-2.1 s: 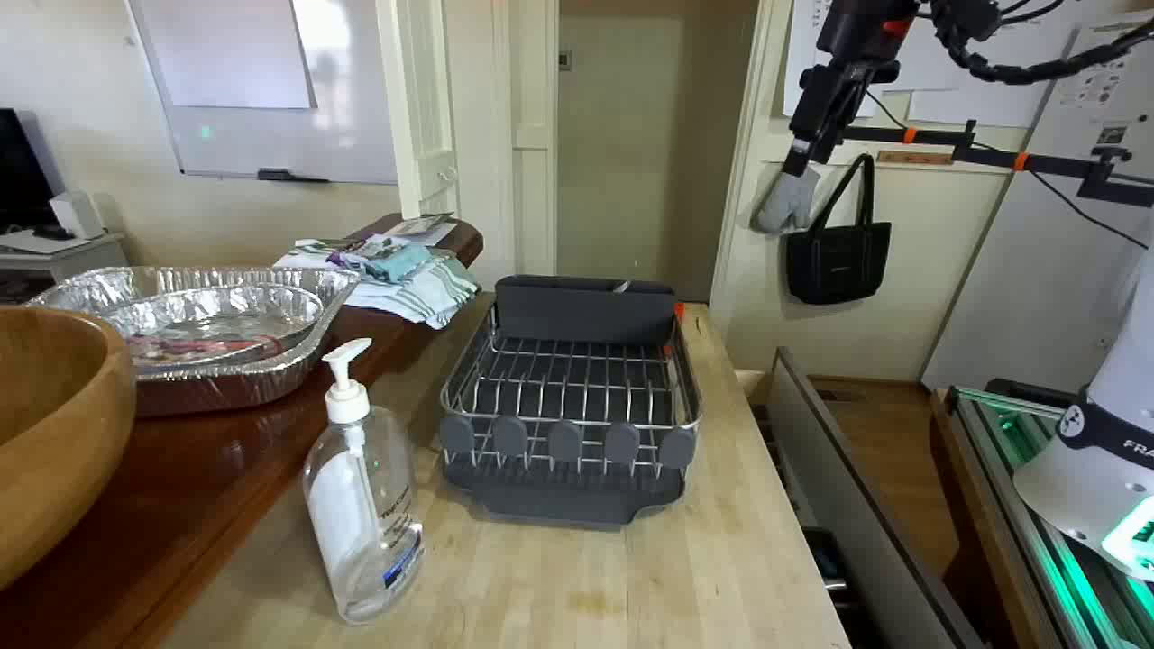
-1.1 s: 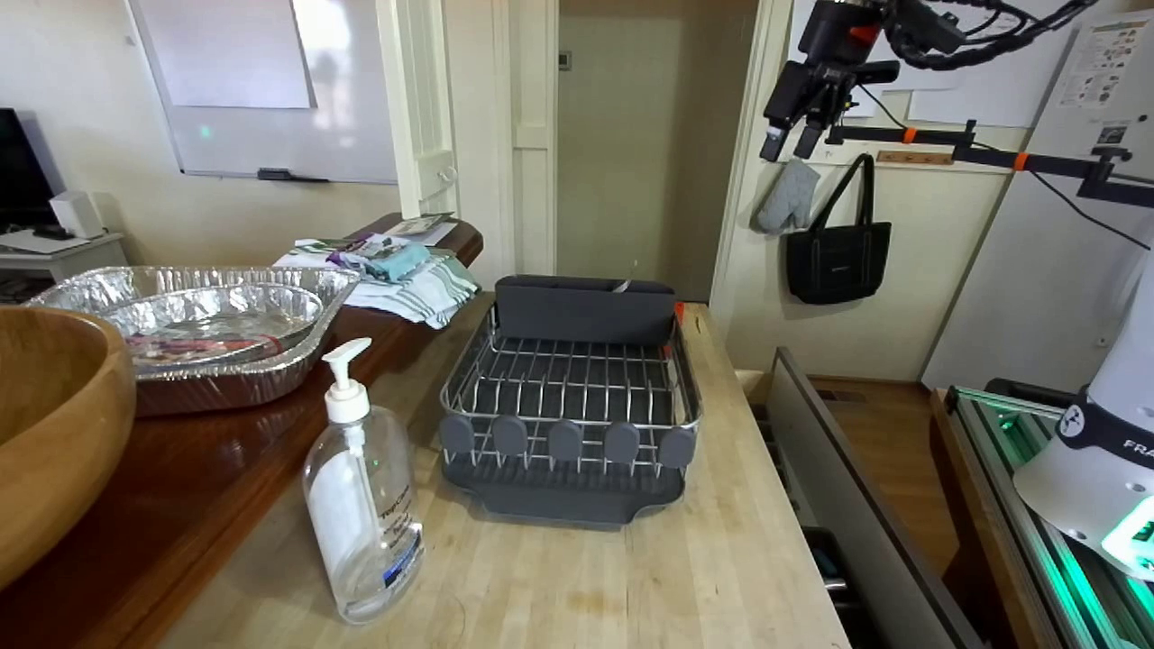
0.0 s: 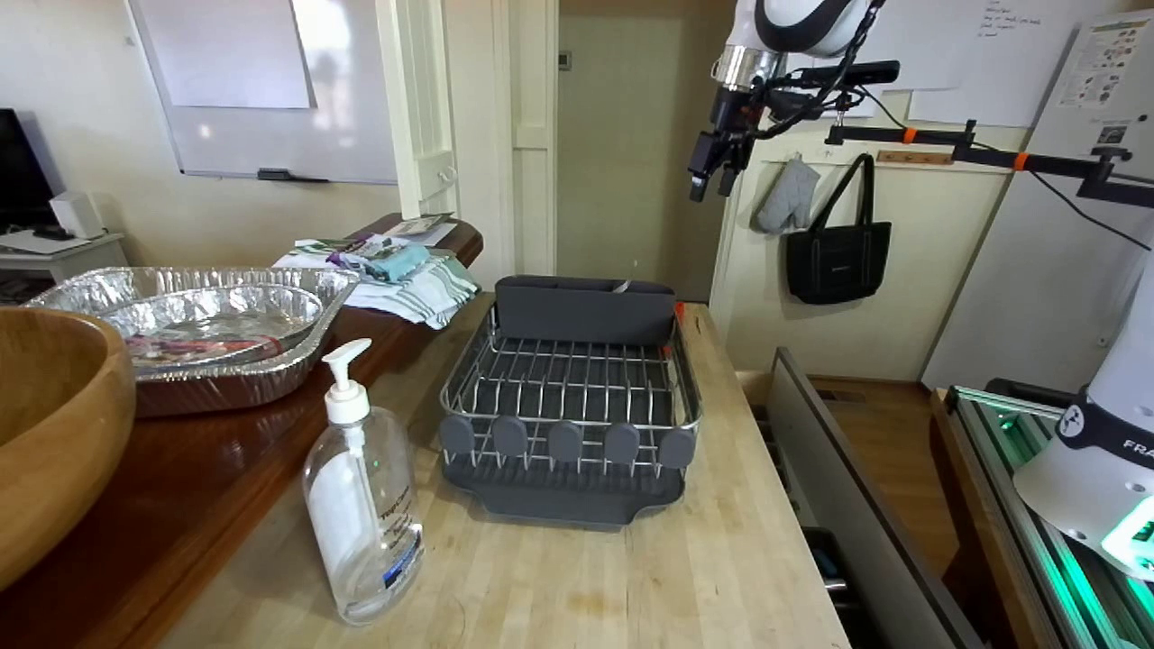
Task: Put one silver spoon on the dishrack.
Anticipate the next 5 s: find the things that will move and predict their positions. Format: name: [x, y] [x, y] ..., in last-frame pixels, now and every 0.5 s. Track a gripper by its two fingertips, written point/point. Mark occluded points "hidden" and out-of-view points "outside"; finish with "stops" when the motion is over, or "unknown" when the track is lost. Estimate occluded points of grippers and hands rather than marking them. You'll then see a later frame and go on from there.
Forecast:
gripper: [722, 196]/[697, 202] [714, 201]/[688, 207] [709, 201]/[684, 209] [688, 218]/[669, 228] [668, 237]/[652, 249] [659, 237]/[645, 250] [626, 253]/[619, 270] [613, 265]/[610, 283] [609, 268]/[607, 286] [599, 269]/[607, 289] [605, 283]/[616, 303]

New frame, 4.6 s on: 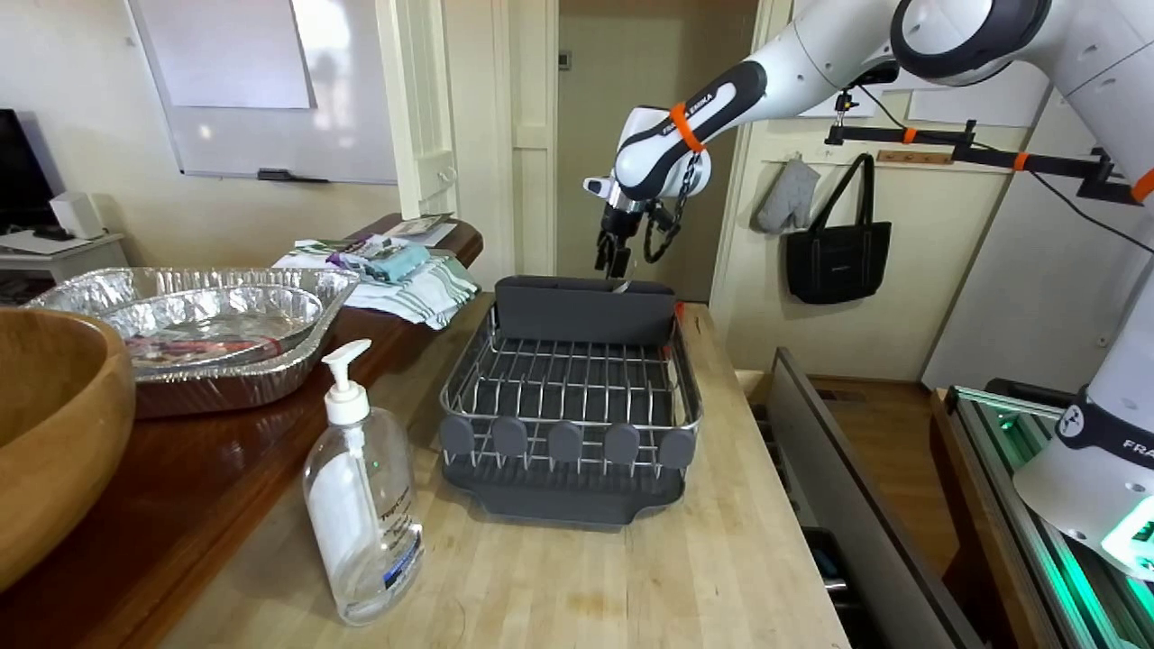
gripper: [599, 271]/[608, 290] [606, 287]/[616, 306] [606, 294]/[615, 313] [603, 295]/[610, 314] [602, 297]/[609, 316] [603, 299]/[609, 318] stops

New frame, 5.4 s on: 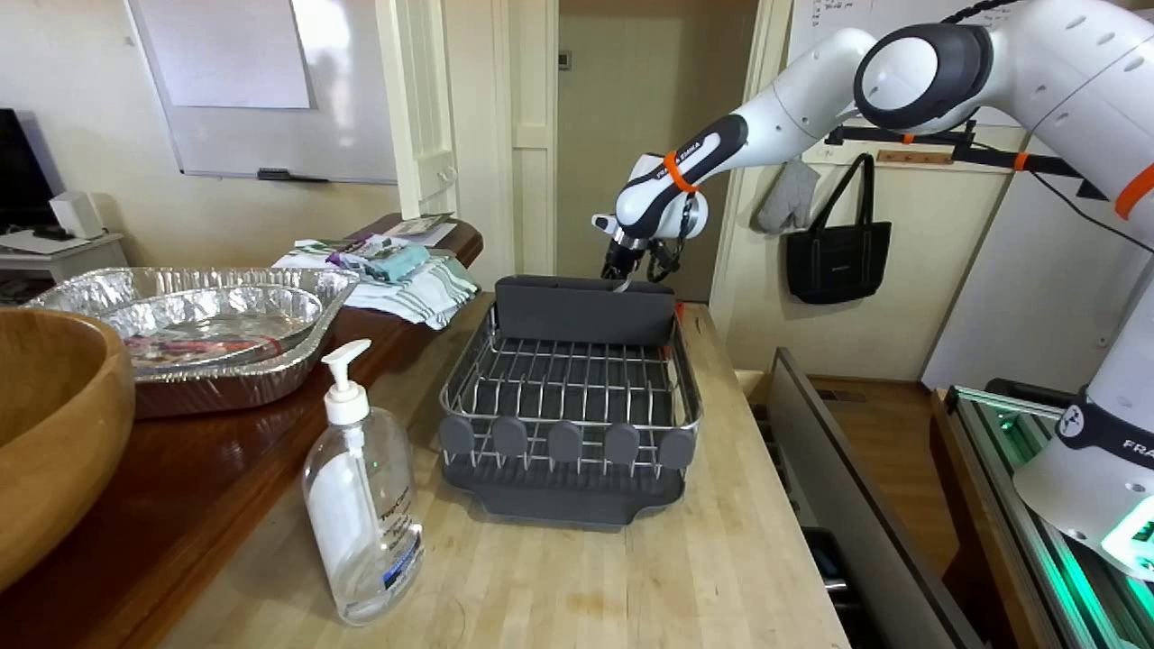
silver spoon: hidden hidden hidden hidden hidden [601, 274] [620, 247] [636, 237] [650, 233] [660, 233] [658, 239]
gripper: [602, 301]/[608, 320] [599, 310]/[603, 320] [600, 315]/[600, 317] [598, 313]/[599, 314] [597, 297]/[598, 299] [601, 277]/[603, 279] [621, 249]/[623, 251] [634, 232]/[637, 235] [649, 230]/[652, 231] [667, 228]/[671, 229] [669, 230]/[673, 232]

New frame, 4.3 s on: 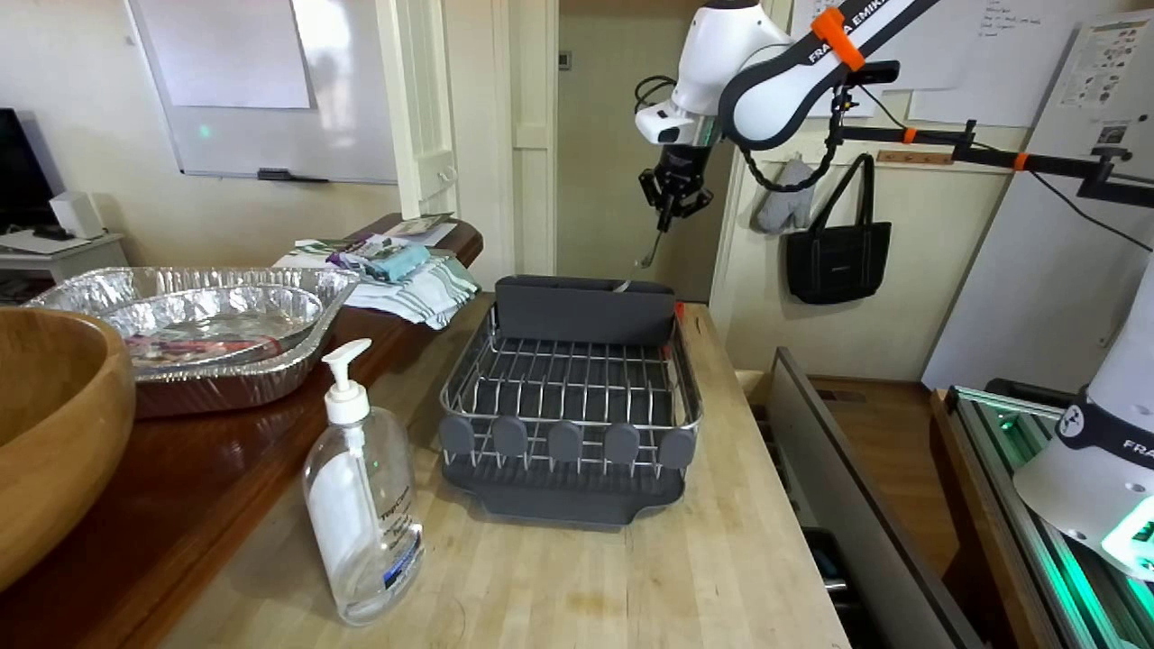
silver spoon: [660, 231] [659, 237] [657, 243] [656, 250] [652, 262] [649, 274] [644, 287] stops
gripper: [661, 228]/[665, 230] [671, 230]/[675, 231] [663, 231]/[667, 232] [653, 240]/[657, 241] [644, 255]/[648, 256] [642, 263]/[646, 264] [633, 264]/[655, 270] [621, 254]/[668, 269] [616, 234]/[662, 254] [631, 218]/[670, 249] [655, 205]/[684, 234]

